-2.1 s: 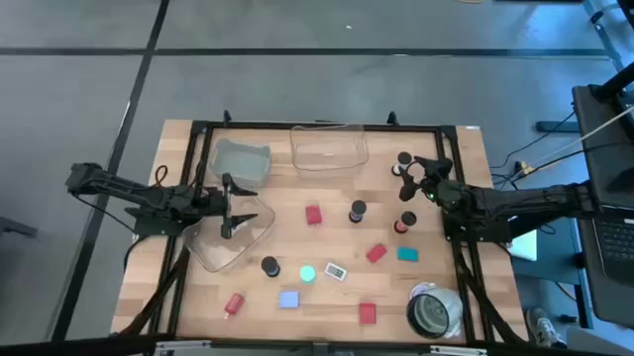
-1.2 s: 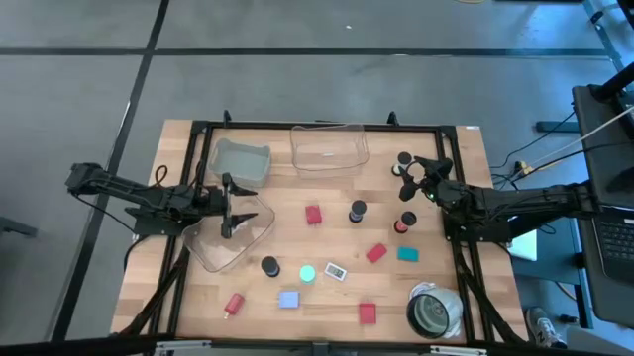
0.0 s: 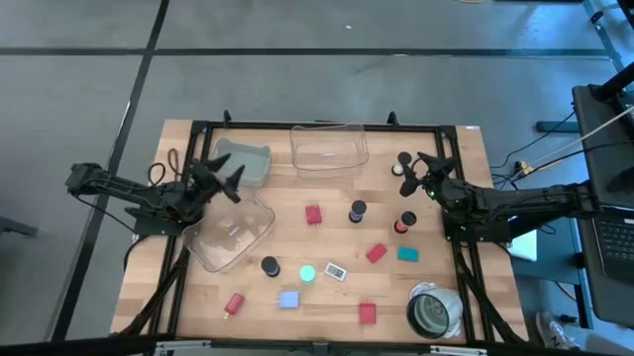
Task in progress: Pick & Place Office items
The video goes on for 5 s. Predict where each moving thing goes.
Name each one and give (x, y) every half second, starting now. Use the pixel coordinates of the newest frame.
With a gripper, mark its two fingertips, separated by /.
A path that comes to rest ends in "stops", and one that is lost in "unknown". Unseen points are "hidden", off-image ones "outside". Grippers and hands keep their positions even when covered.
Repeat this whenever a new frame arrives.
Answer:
robot's left gripper: (230, 153)/(243, 163) (221, 144)/(234, 149) (214, 141)/(227, 144) (207, 142)/(221, 142) stops
robot's right gripper: (403, 160)/(419, 152) (404, 145)/(419, 139) (408, 143)/(426, 139) (391, 161)/(410, 155) (393, 163)/(413, 157) (392, 163)/(411, 157) (396, 162)/(407, 158) (393, 158)/(405, 154) (378, 129)/(390, 123) (349, 139)/(359, 132) (338, 145)/(347, 137)

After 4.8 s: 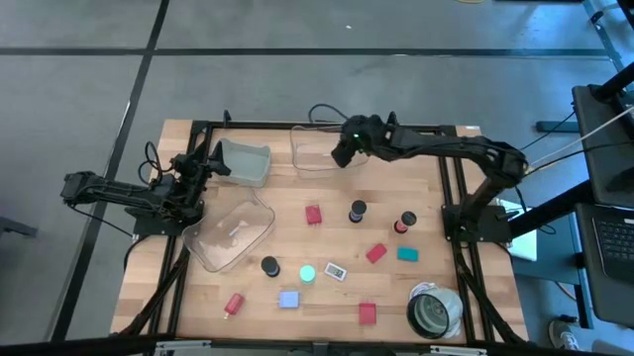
robot's left gripper: (207, 141)/(221, 142) (207, 141)/(221, 142) (207, 141)/(221, 142) (207, 141)/(221, 142) (207, 141)/(221, 142) (211, 141)/(226, 144) (257, 157)/(267, 171) (307, 174)/(317, 191) (299, 239)/(298, 257) (281, 259)/(275, 279) (277, 257)/(271, 276)
robot's right gripper: (340, 142)/(350, 133) (338, 145)/(348, 136) (337, 143)/(347, 135) (337, 141)/(347, 133) (335, 141)/(347, 132) (343, 130)/(355, 121) (363, 127)/(376, 117) (377, 137)/(389, 125) stops

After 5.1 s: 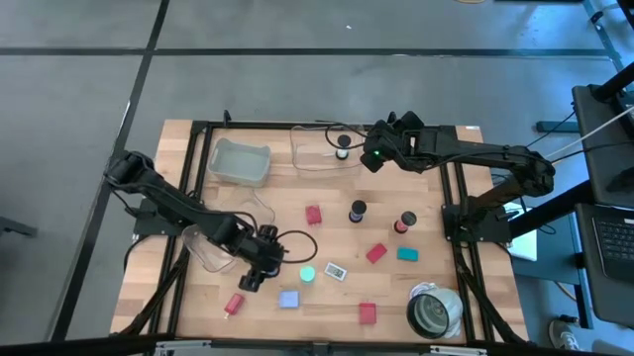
blue thread spool with black ends: (270, 266) (270, 266) (276, 262) (292, 218) (305, 153) (308, 142) hidden hidden hidden hidden hidden
robot's left gripper: (277, 258)/(271, 277) (277, 258)/(270, 276) (274, 260)/(269, 273) (300, 221)/(297, 236) (308, 145)/(313, 158) (305, 141)/(310, 151) (307, 144)/(312, 154) (307, 143)/(311, 154) (304, 139)/(310, 152) (310, 136)/(316, 149) (314, 193)/(308, 207)

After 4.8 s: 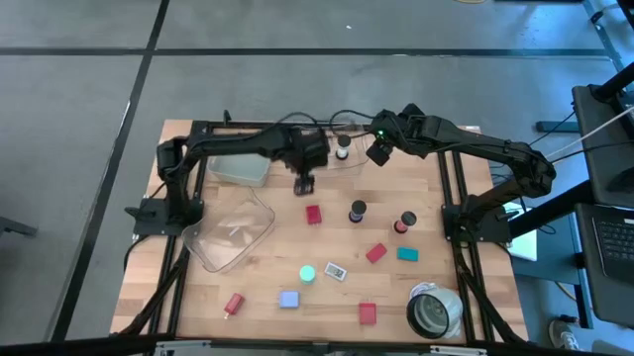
red plug charger: (313, 215) hidden hidden hidden (313, 215) (313, 215) (313, 215) hidden (314, 196) (296, 184) (266, 164)
robot's left gripper: (311, 171)/(311, 185) (314, 203)/(304, 215) (314, 218)/(304, 229) (308, 216)/(296, 227) (326, 207)/(314, 219) (325, 212)/(308, 220) (322, 211)/(305, 217) (319, 208)/(308, 214) (316, 195)/(307, 205) (297, 163)/(294, 176) (244, 138)/(253, 147)

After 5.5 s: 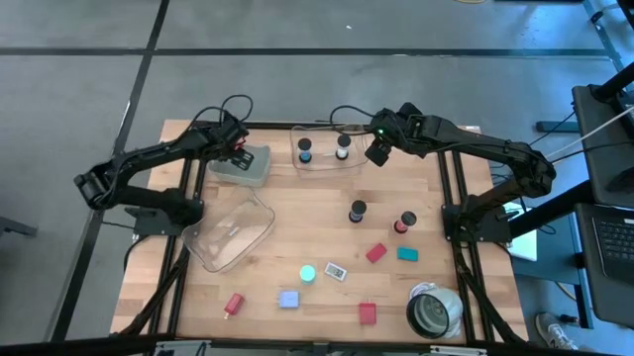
red plug charger: (237, 143) hidden hidden hidden (235, 160) (235, 160) hidden hidden hidden hidden hidden
red eraser: (376, 253) (376, 253) (376, 253) (376, 253) (376, 253) (376, 253) (376, 253) (376, 253) (372, 245) (364, 232) (357, 219)
robot's left gripper: (226, 148)/(238, 154) (229, 161)/(240, 166) (228, 158)/(240, 166) (236, 150)/(248, 158) (253, 142)/(263, 151) (272, 153)/(280, 163) (272, 155)/(280, 166) (285, 165)/(292, 177) stops
robot's right gripper: (378, 137)/(388, 124) (378, 137)/(388, 124) (378, 137)/(388, 124) (378, 137)/(388, 124) (377, 152)/(385, 138) (373, 181)/(378, 165) (378, 220)/(378, 204) (373, 250)/(369, 235) (378, 261)/(371, 248) (377, 258)/(371, 248) (366, 233)/(363, 224)

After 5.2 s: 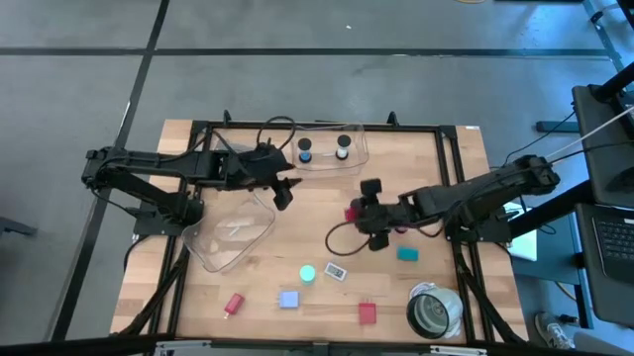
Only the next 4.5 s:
red eraser: (354, 214) (344, 184) (338, 171) (334, 168) (331, 167) (331, 166) (331, 164) (324, 162) (282, 203) hidden
robot's left gripper: (297, 169)/(303, 181) (317, 167)/(322, 179) (326, 164)/(330, 175) (328, 162)/(331, 174) (328, 162)/(331, 173) (329, 165)/(330, 169) (329, 166)/(330, 170) (321, 158)/(323, 161) (281, 202)/(282, 205) (242, 225)/(244, 229)
robot's right gripper: (353, 216)/(352, 205) (342, 176)/(345, 166) (336, 175)/(339, 164) (331, 171)/(335, 160) (329, 172)/(332, 161) (329, 171)/(332, 160) (331, 174)/(336, 154) (348, 172)/(356, 152) (366, 202)/(371, 179) (366, 198)/(372, 175)

